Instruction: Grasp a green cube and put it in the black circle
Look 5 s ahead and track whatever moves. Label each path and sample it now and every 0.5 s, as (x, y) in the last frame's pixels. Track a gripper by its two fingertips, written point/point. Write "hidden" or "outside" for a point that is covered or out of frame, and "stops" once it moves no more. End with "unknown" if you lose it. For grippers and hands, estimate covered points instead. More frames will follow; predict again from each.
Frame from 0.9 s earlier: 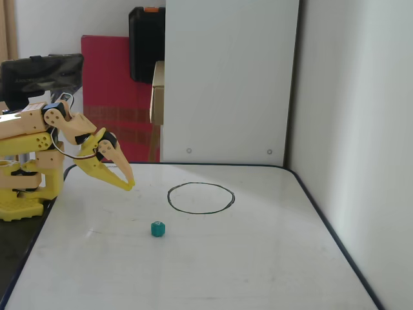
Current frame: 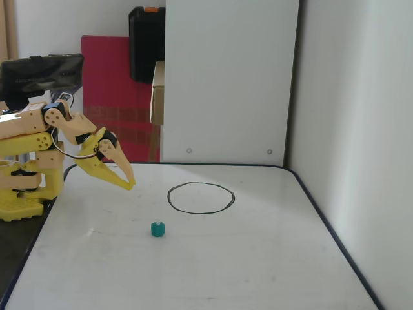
small green cube: (158, 229) (158, 229) (158, 229) (158, 229) (158, 229) (158, 229) (158, 229) (158, 229) (158, 229) (167, 211) (178, 189)
gripper: (132, 188)/(133, 188) (133, 187)/(133, 187) (134, 187)/(134, 186) (131, 188)/(131, 188) (134, 146)/(137, 144) (147, 175)/(160, 170) (148, 213)/(163, 210) (148, 219)/(164, 216) (149, 229)/(165, 226) (151, 233)/(157, 232) (168, 182)/(173, 181)

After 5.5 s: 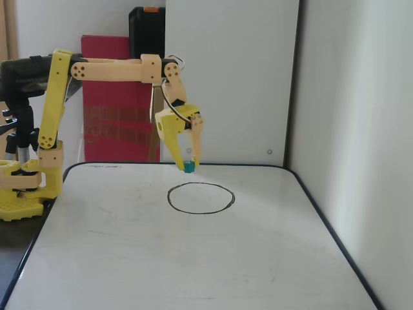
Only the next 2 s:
small green cube: (189, 167) (193, 178) (196, 188) (196, 189) (196, 191)
gripper: (186, 170)/(191, 168) (195, 185)/(199, 184) (192, 191)/(197, 189) (192, 191)/(201, 189) (176, 136)/(177, 136)

